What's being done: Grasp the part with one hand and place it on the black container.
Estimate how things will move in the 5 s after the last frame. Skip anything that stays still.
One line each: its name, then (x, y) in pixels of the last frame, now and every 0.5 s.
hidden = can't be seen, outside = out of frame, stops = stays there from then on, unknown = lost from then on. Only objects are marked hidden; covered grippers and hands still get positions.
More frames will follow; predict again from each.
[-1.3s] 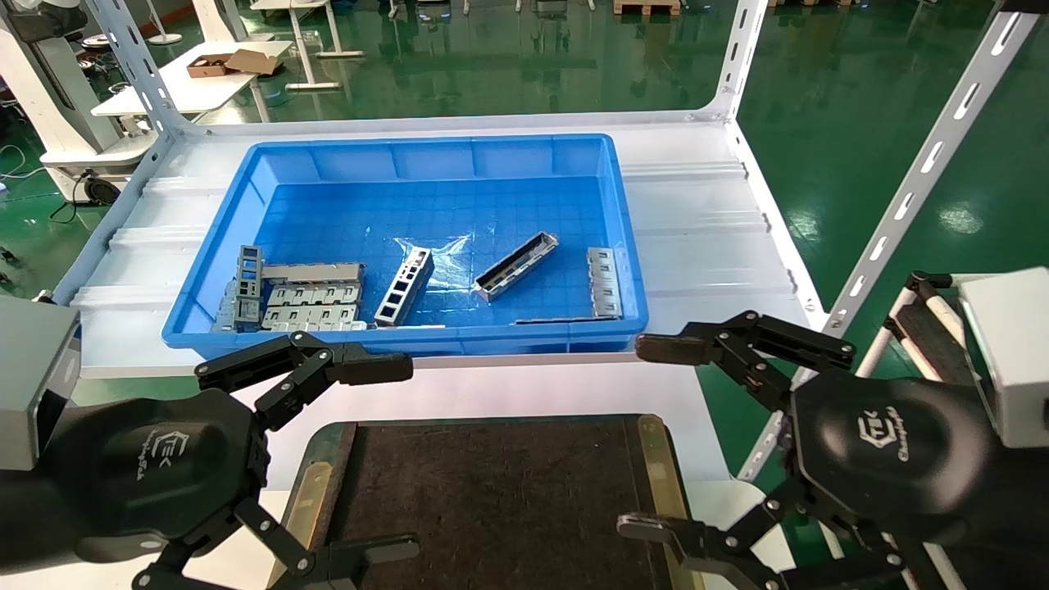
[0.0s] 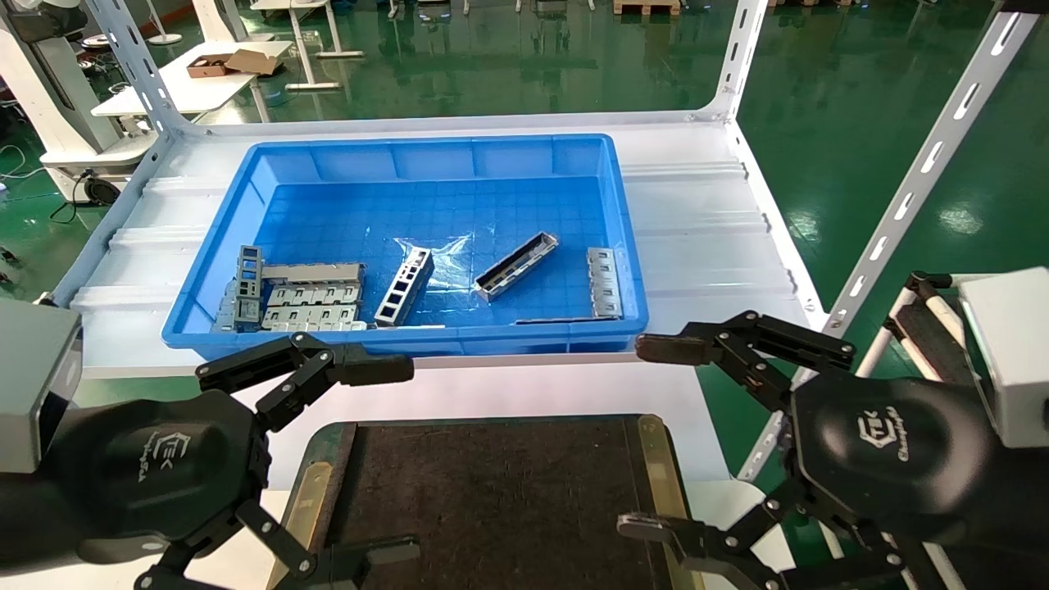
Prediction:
rectangular metal part: (516, 265) (516, 265) (516, 265) (516, 265) (516, 265) (516, 265) (515, 265) (513, 258) (516, 240) (518, 243) (531, 388)
robot's left gripper: (361, 438) (415, 336) (472, 249) (497, 215) (506, 238) (502, 250) (501, 258) (503, 263) (503, 229) (487, 246) (499, 383)
robot's right gripper: (684, 430) (684, 430) (684, 430) (684, 430) (684, 430) (681, 430) (669, 429) (659, 428) stops

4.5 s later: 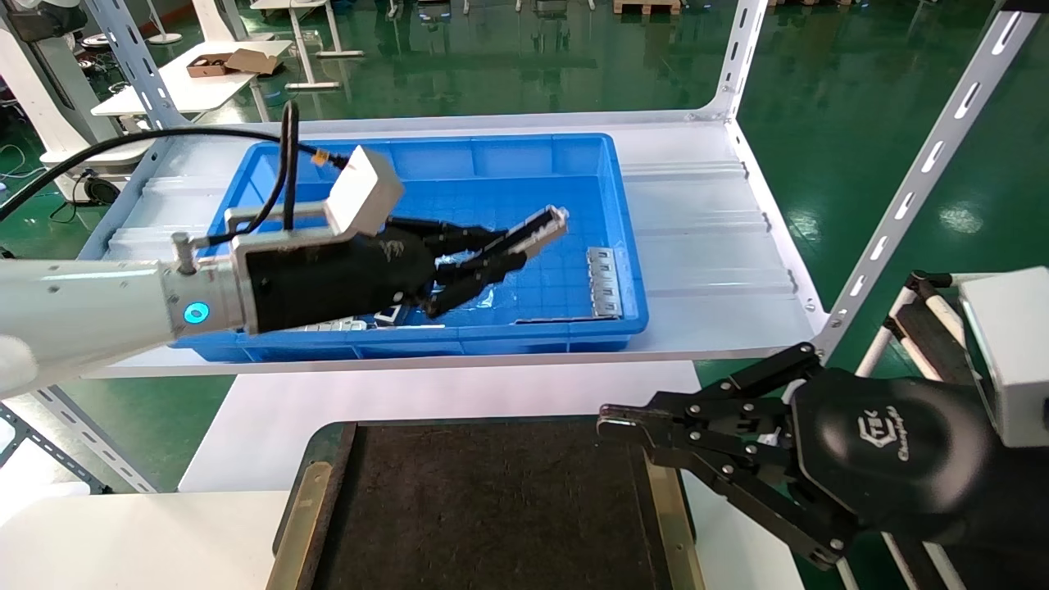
rectangular metal part: (518, 243) (531, 388) (513, 511) (507, 496) (501, 480) (483, 464) (489, 472) (492, 469) (490, 464) stops
robot's left gripper: (487, 246) (499, 383) (495, 510) (513, 489) (500, 476) (477, 471) (483, 473) (491, 469) (478, 466) (469, 474) (469, 475)

